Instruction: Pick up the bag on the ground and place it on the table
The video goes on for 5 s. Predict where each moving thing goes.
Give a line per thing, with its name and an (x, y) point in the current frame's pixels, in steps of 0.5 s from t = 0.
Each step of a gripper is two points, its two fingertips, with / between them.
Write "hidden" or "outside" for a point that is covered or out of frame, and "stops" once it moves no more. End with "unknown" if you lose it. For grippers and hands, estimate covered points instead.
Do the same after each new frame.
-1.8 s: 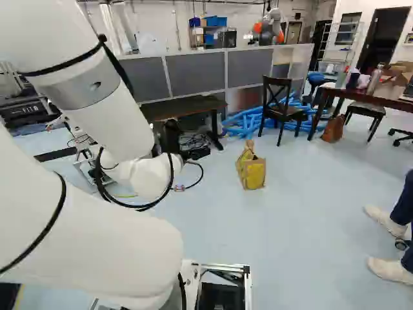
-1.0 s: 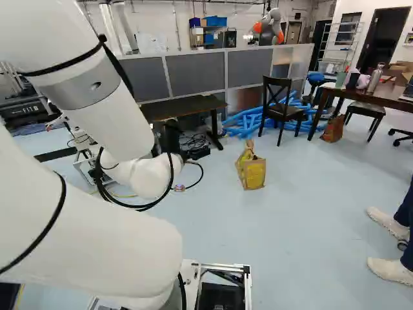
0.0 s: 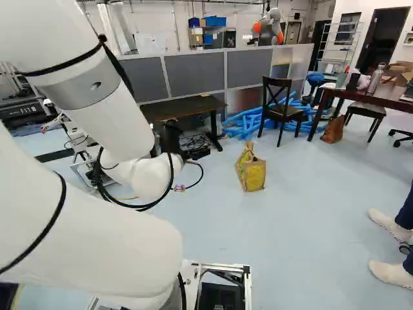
tan tote bag with yellow print: (251, 170) (250, 173) (244, 176) (231, 179) (223, 184) (220, 191) (215, 199) (211, 209) (205, 220) (199, 229) (197, 232)

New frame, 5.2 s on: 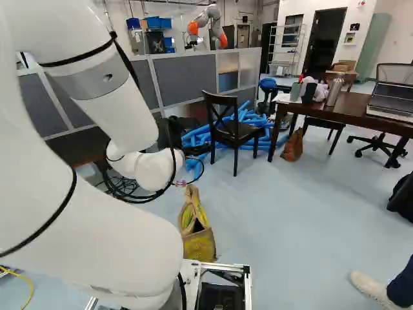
black two-finger gripper: (169, 151)/(208, 147) (171, 149)/(209, 145) (174, 151)/(209, 148) (176, 156)/(209, 153) (177, 161)/(209, 159) (179, 167)/(209, 165) (179, 176)/(207, 174) (179, 184)/(205, 181) (180, 190)/(204, 187) (180, 195)/(204, 192) (181, 200)/(204, 196)

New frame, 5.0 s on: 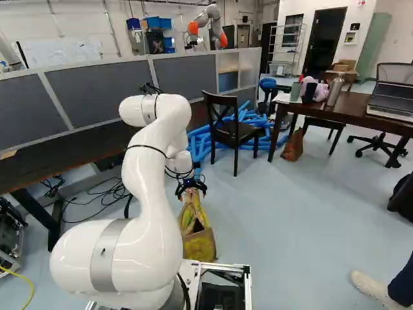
black two-finger gripper: (181, 200)/(204, 196) (182, 205)/(205, 200) (183, 209)/(205, 203) (183, 212)/(205, 207) (186, 215)/(204, 210) (189, 216)/(201, 213) (193, 216)/(198, 214) (193, 215)/(197, 214) (191, 213)/(195, 212) (189, 211)/(193, 210) (186, 209)/(191, 208)

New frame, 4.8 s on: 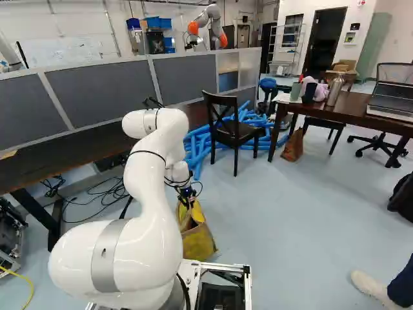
tan tote bag with yellow print: (195, 233) (193, 233) (191, 233) (189, 233) (188, 232) (187, 230) (185, 227) (185, 224) (186, 222) (188, 218) (189, 215)
black two-finger gripper: (188, 209)/(192, 208) (185, 209)/(189, 208) (181, 210)/(186, 208) (179, 209)/(184, 208) (177, 207)/(182, 205) (176, 204)/(181, 203) (175, 200)/(180, 199) (175, 196)/(180, 195) (177, 192)/(182, 191) (180, 187)/(185, 186) (181, 182)/(187, 180)

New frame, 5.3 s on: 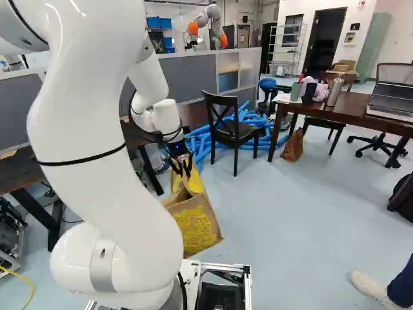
tan tote bag with yellow print: (189, 213) (188, 207) (187, 202) (186, 195) (184, 189) (182, 181) (180, 173) (178, 166) stops
black two-finger gripper: (183, 178)/(188, 177) (182, 171)/(188, 170) (182, 164)/(188, 163) (182, 157)/(188, 155) (181, 149)/(188, 148) (180, 141)/(187, 139) (179, 132)/(187, 130) (177, 122)/(186, 120) stops

